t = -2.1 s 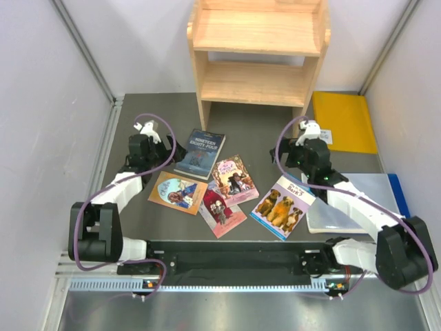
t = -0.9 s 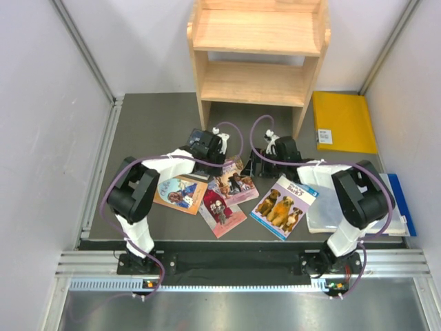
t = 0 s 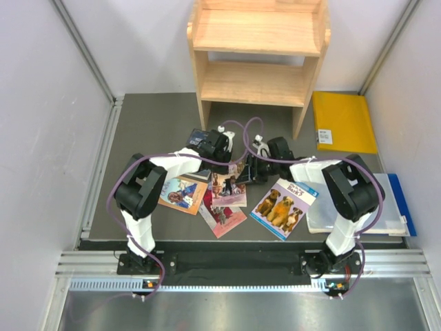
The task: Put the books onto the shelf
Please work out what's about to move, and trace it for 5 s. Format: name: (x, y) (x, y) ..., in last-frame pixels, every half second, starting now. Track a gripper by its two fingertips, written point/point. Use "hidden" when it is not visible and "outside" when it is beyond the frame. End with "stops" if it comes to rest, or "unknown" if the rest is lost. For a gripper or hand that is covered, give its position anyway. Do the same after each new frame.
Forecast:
pink Taming of the Shrew book: (229, 183) (229, 175) (229, 166) (228, 168) (230, 159) (227, 138) (233, 145) (238, 147) (239, 143) (241, 133) (245, 80)
robot's left gripper: (227, 172)/(227, 172) (209, 168)/(228, 173) (198, 173)/(218, 176) (212, 171)/(225, 173) (219, 164)/(219, 164) (218, 142)/(218, 142) (221, 149)/(221, 149) (227, 154)/(227, 154) (226, 150)/(226, 150) (224, 148)/(229, 149) (211, 159)/(222, 160)
robot's right gripper: (235, 183)/(241, 184) (236, 183)/(236, 183) (240, 169)/(240, 169) (238, 171)/(238, 171) (240, 167)/(242, 166) (246, 174)/(254, 173) (249, 169)/(251, 172) (249, 169)/(250, 172) (249, 171)/(249, 171) (251, 155)/(251, 155) (257, 112)/(257, 112)

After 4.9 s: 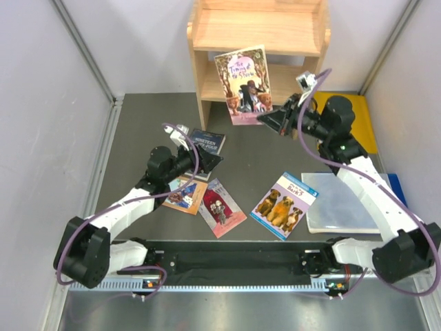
pink Taming of the Shrew book: (245, 86) (249, 35) (257, 11) (264, 10) (264, 18) (262, 26) (260, 35) (260, 35) (259, 34) stops
robot's left gripper: (212, 155)/(222, 157) (210, 177)/(221, 178) (211, 186)/(221, 187) (211, 188)/(221, 189) (211, 189)/(221, 189) (211, 189)/(222, 190) (211, 191)/(222, 191) stops
robot's right gripper: (258, 117)/(258, 117) (258, 73)/(258, 73) (260, 32)/(260, 32) (266, 37)/(266, 37) (262, 43)/(263, 45) (263, 42)/(267, 53) (264, 55)/(269, 65) (245, 85)/(246, 85) (253, 78)/(253, 78) (248, 70)/(248, 70) (243, 68)/(243, 68)

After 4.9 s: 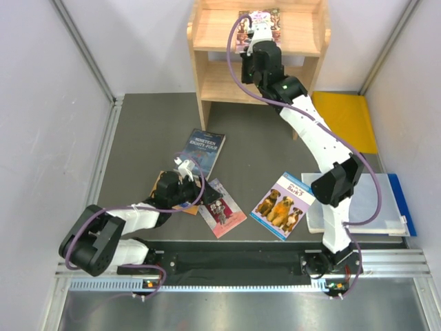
purple dog book: (283, 206) (283, 206) (283, 206) (283, 205) (283, 205) (281, 200) (277, 199) (271, 193) (265, 188) (258, 181) (253, 165)
robot's left gripper: (211, 194)/(222, 195) (209, 194)/(220, 195) (245, 193)/(245, 193) (270, 204)/(270, 204) (274, 203)/(274, 203) (276, 202)/(276, 202) (276, 202)/(276, 202) (230, 176)/(247, 183) (233, 180)/(248, 186) (242, 180)/(252, 185) (249, 178)/(249, 178)
robot's right gripper: (243, 68)/(243, 68) (249, 121)/(249, 121) (284, 191)/(293, 193) (306, 195)/(314, 201) (302, 193)/(309, 199) (294, 183)/(298, 186) (286, 189)/(286, 189) (278, 183)/(278, 183) (270, 174)/(270, 174) (264, 168)/(264, 168) (266, 163)/(273, 161)

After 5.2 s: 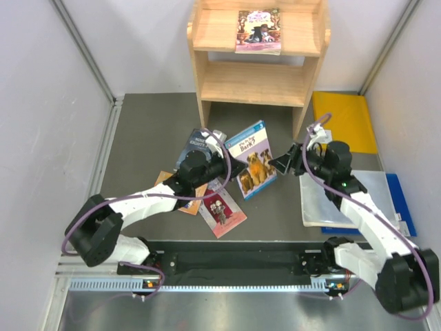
purple dog book: (251, 159) (246, 141) (249, 136) (251, 129) (247, 118) (241, 92) (244, 49) (254, 26) (260, 28) (260, 31) (257, 31)
robot's left gripper: (246, 164)/(246, 164) (243, 146)/(243, 146) (243, 140)/(243, 140) (249, 139)/(249, 139) (238, 133)/(243, 134) (219, 162)/(226, 164) (223, 194)/(231, 195) (236, 199)/(244, 202) (238, 201)/(246, 203) stops
robot's right gripper: (269, 161)/(280, 160) (271, 170)/(279, 171) (268, 171)/(273, 172) (264, 165)/(265, 164) (257, 153)/(257, 153) (249, 130)/(249, 130) (246, 85)/(246, 85) (251, 50)/(251, 50) (250, 57)/(250, 57) (251, 55)/(251, 55) (249, 45)/(250, 52)

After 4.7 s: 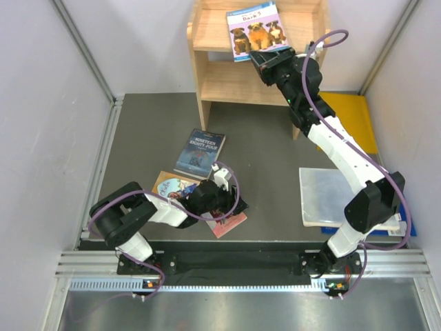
robot's left gripper: (240, 202)/(248, 205) (240, 203)/(249, 206) (241, 203)/(250, 206) (243, 203)/(251, 207) (243, 204)/(252, 208) (244, 204)/(252, 208) (246, 204)/(254, 208) (248, 204)/(256, 208) stops
robot's right gripper: (250, 53)/(250, 55) (249, 47)/(249, 47) (251, 57)/(251, 57) (254, 57)/(254, 57) (255, 56)/(255, 56) (250, 54)/(250, 55) (245, 49)/(248, 62) (236, 72)/(242, 80) (235, 67)/(243, 66) (242, 84)/(242, 84) (238, 71)/(238, 71)

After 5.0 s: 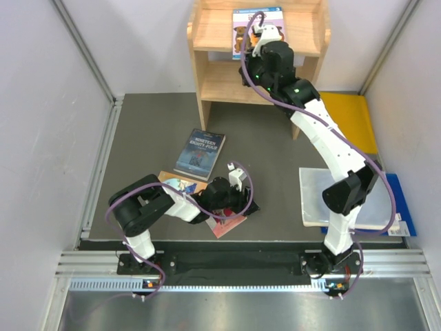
red and pink book: (221, 208) (221, 208) (221, 208) (221, 208) (221, 208) (221, 208) (220, 208) (212, 208) (209, 207) stops
robot's left gripper: (251, 204)/(259, 208) (251, 204)/(259, 208) (252, 204)/(259, 208) (251, 203)/(259, 208) (228, 187)/(237, 190) (211, 198)/(211, 198) (212, 199)/(212, 199) (216, 196)/(216, 196) (216, 196)/(216, 196) (205, 205)/(205, 205) (207, 206)/(207, 206)
robot's right gripper: (239, 70)/(239, 70) (233, 73)/(233, 73) (233, 68)/(233, 68) (233, 77)/(233, 77) (243, 137)/(246, 136) (232, 190)/(241, 187) (224, 202)/(232, 201) (222, 207)/(225, 207) (222, 209)/(224, 210) (220, 201)/(222, 202) (210, 193)/(212, 193)

